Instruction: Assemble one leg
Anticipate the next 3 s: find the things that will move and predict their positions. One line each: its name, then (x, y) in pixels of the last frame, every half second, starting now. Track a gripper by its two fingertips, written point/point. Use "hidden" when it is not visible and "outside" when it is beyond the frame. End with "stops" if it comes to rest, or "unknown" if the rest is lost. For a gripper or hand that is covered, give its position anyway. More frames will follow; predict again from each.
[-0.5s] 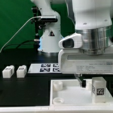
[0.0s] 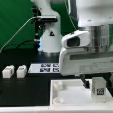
gripper: (89, 88)/(109, 86) (93, 87)/(103, 88) (94, 85)/(99, 89) (96, 84)/(95, 89) (97, 83)/(95, 90) (98, 77)/(101, 86) (96, 73)/(107, 80)

